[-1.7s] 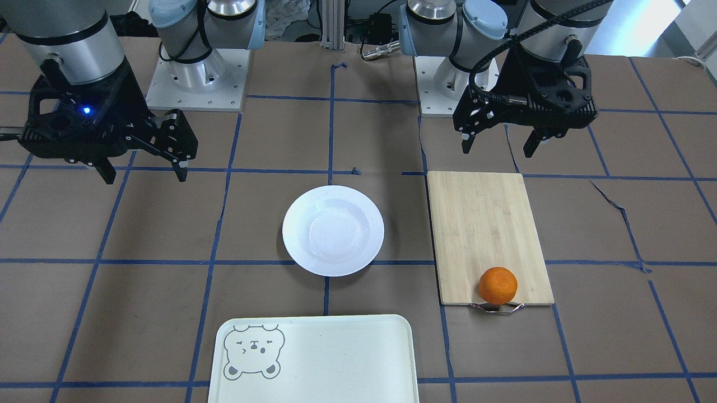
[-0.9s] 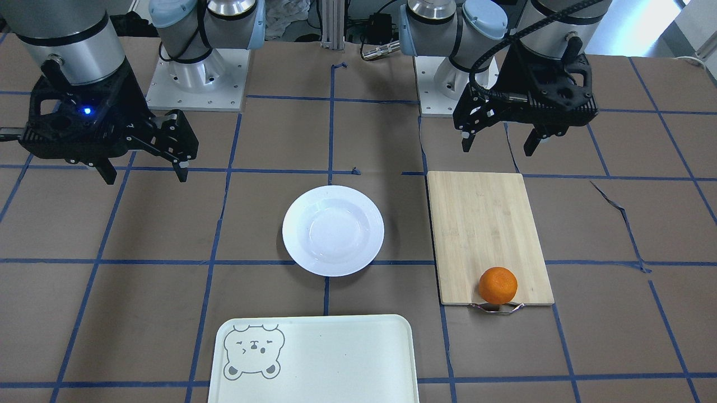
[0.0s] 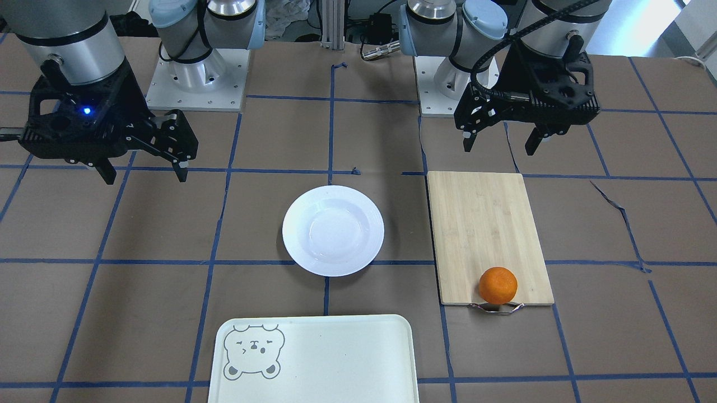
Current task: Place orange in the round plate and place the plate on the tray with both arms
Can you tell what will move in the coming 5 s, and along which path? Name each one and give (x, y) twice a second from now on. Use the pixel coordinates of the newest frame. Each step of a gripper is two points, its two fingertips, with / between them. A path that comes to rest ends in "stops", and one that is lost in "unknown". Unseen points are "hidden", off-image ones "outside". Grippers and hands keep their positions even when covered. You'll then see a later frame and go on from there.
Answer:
orange: (497, 285) (497, 285) (497, 285) (497, 285) (496, 285) (491, 283) (474, 273) (390, 242) (353, 233) (345, 232) (345, 232)
robot's left gripper: (526, 150)/(470, 148) (526, 154)/(470, 152) (524, 199)/(472, 197) (536, 271)/(489, 269) (516, 286)/(475, 285) (511, 283)/(479, 282) (489, 272)/(458, 271) (409, 236)/(376, 236) (362, 223)/(332, 227) (369, 221)/(328, 226) (410, 204)/(361, 211)

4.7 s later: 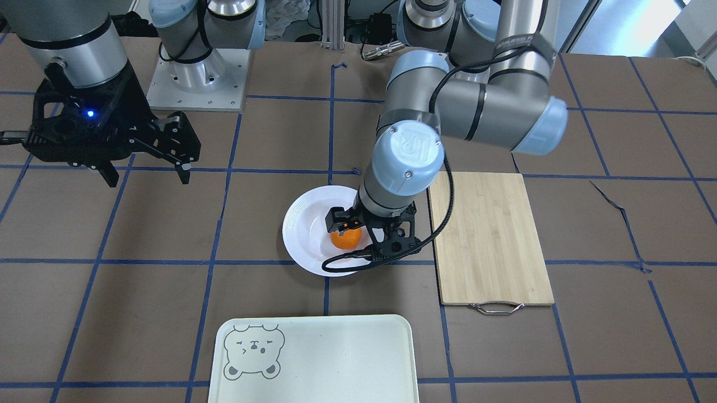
orange: (345, 232) (345, 232) (345, 232) (345, 232) (345, 232) (345, 232) (346, 232) (348, 232) (338, 244) (326, 259) (322, 304)
round white plate: (333, 231) (333, 231) (333, 231) (333, 231) (333, 231) (333, 231) (333, 231) (336, 232) (337, 238) (337, 246) (328, 289)
robot's left gripper: (385, 220)/(341, 227) (427, 185)/(374, 189) (439, 151)/(384, 153) (476, 155)/(420, 152) (513, 155)/(457, 155) (515, 148)/(460, 148) stops
robot's right gripper: (185, 177)/(119, 180) (180, 185)/(114, 187) (228, 201)/(176, 204) (266, 217)/(228, 216) (290, 221)/(260, 221) (298, 238)/(270, 236) (317, 231)/(287, 230) (322, 231)/(297, 231) (315, 234)/(306, 234) (309, 240)/(307, 239) (292, 269)/(290, 269)

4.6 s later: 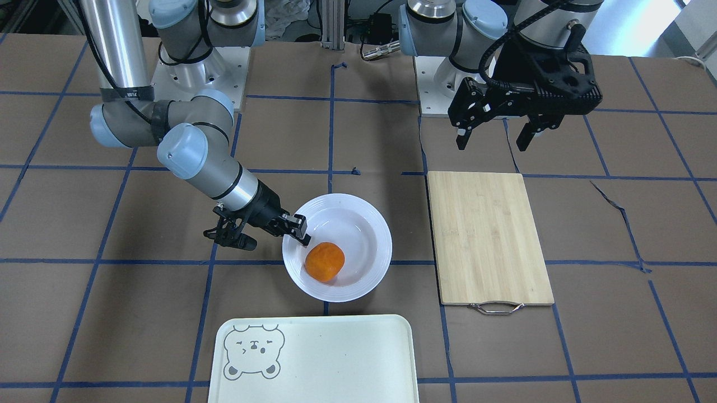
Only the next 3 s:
orange: (324, 261) (322, 311) (321, 360) (319, 402) hidden hidden hidden
round white plate: (337, 247) (327, 296) (316, 345) (307, 388) (308, 394) stops
robot's right gripper: (308, 241)/(305, 241) (288, 278)/(286, 278) (275, 359)/(273, 359) (269, 392)/(267, 391) (270, 396)/(248, 387) (205, 344)/(163, 332) (178, 220)/(120, 216)

